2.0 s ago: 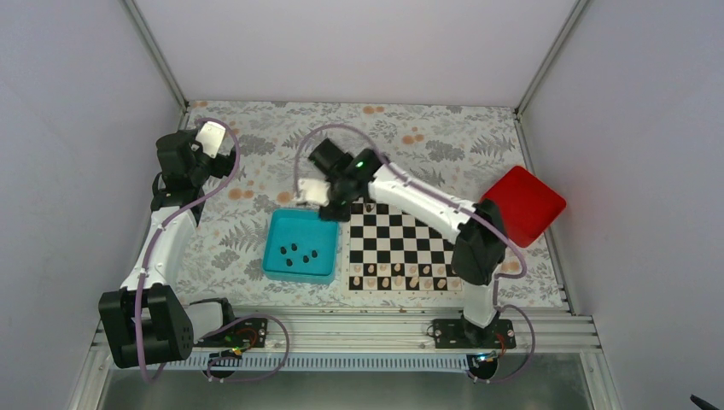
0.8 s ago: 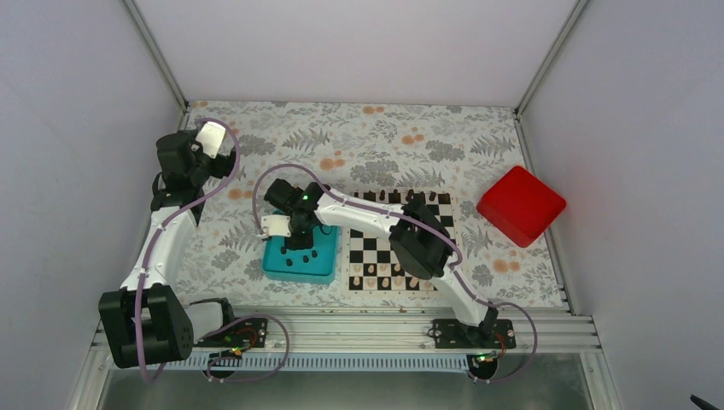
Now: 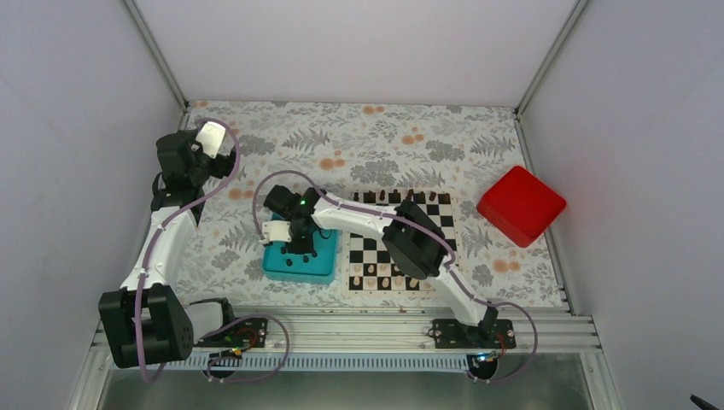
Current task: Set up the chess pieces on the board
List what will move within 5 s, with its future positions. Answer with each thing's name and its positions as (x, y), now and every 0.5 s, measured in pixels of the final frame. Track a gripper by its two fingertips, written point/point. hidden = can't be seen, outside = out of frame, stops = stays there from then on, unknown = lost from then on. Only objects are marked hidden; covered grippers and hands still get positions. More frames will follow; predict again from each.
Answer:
robot's right gripper: (294, 248)/(294, 245) (333, 190)/(334, 187) (393, 207)/(394, 204) (394, 209)/(395, 207) (396, 207)/(397, 206) (393, 207)/(395, 205) (393, 207)/(395, 205) (393, 210)/(395, 205) (391, 207)/(395, 199) (329, 198)/(332, 184) (290, 251)/(290, 236)

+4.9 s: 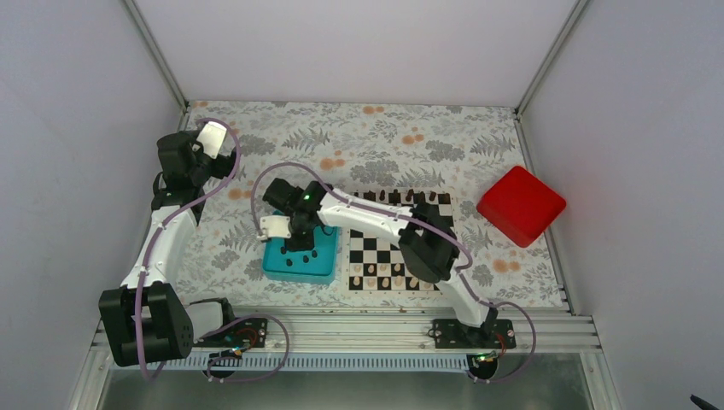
dark chess pawn: (283, 250) hidden hidden hidden hidden hidden hidden hidden hidden (407, 207) hidden
robot's right gripper: (293, 249)/(293, 234) (283, 252)/(282, 236) (283, 253)/(282, 240) (282, 251)/(282, 249) (310, 197)/(310, 194) (407, 198)/(408, 196) (407, 207)/(409, 205) (408, 208)/(410, 207) (406, 209)/(410, 205) (376, 193)/(383, 181) (317, 253)/(317, 236)

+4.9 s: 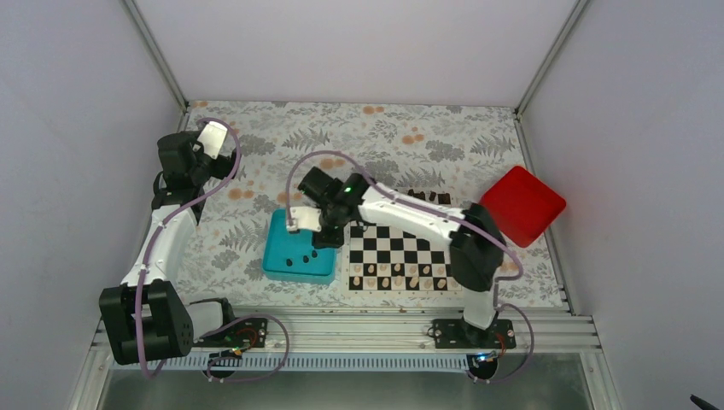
dark chess pawn: (315, 254) hidden hidden hidden hidden hidden hidden hidden hidden (420, 207) (420, 207)
robot's right gripper: (318, 246)/(319, 229) (320, 259)/(318, 242) (316, 259)/(315, 244) (314, 254)/(314, 251) (323, 219)/(323, 216) (408, 196)/(409, 194) (417, 208)/(418, 206) (420, 208)/(421, 206) (420, 209)/(422, 206) (409, 189)/(415, 180) (327, 218)/(329, 204)

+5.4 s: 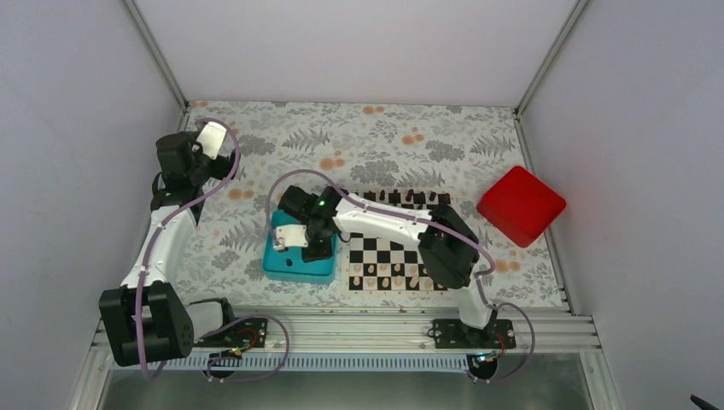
robot's right gripper: (310, 259)/(310, 245) (307, 265)/(306, 251) (307, 262)/(307, 260) (315, 225)/(315, 223) (408, 197)/(409, 195) (436, 206)/(438, 204) (434, 209)/(436, 207) (436, 210)/(437, 208) (434, 210)/(437, 207) (429, 197)/(435, 189) (314, 221)/(315, 204)

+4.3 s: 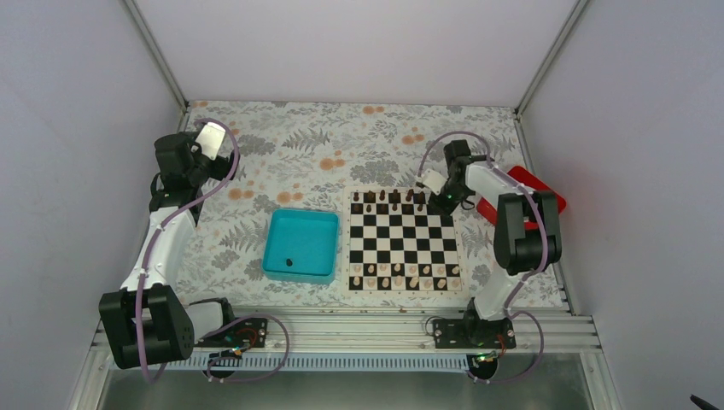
robot's right gripper: (434, 212)/(439, 205) (356, 193)/(360, 178) (298, 248)/(298, 234) (286, 265)/(283, 250) (287, 270)/(285, 256) (290, 262)/(290, 260) (354, 173)/(355, 171) (438, 194)/(439, 193) (446, 199)/(447, 198) (445, 205)/(447, 204) (444, 208)/(447, 205)

